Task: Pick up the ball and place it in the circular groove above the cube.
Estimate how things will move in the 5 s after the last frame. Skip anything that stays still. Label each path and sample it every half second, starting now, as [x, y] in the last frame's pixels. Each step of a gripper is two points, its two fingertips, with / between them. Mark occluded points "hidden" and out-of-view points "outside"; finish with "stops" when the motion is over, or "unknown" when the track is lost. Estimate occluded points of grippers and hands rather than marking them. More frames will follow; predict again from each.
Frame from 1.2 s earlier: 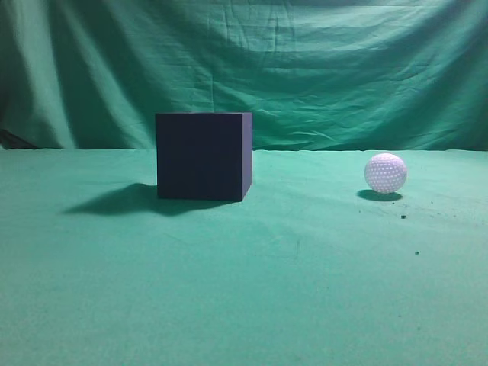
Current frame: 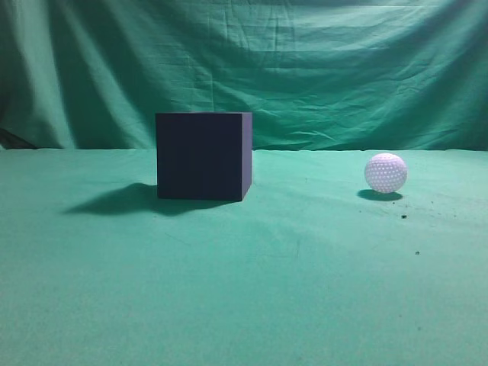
white dimpled ball: [386, 173] [386, 173] [386, 173] [386, 173] [386, 173] [371, 138] [298, 76] [202, 77] [206, 102] [207, 113] [207, 113]
robot's right gripper: outside outside outside [406, 109]/[432, 112] [353, 164]/[390, 164] [366, 177]/[388, 176] [279, 34]/[301, 38] [182, 87]/[207, 89] [179, 105]/[215, 106] [178, 36]/[214, 43] outside

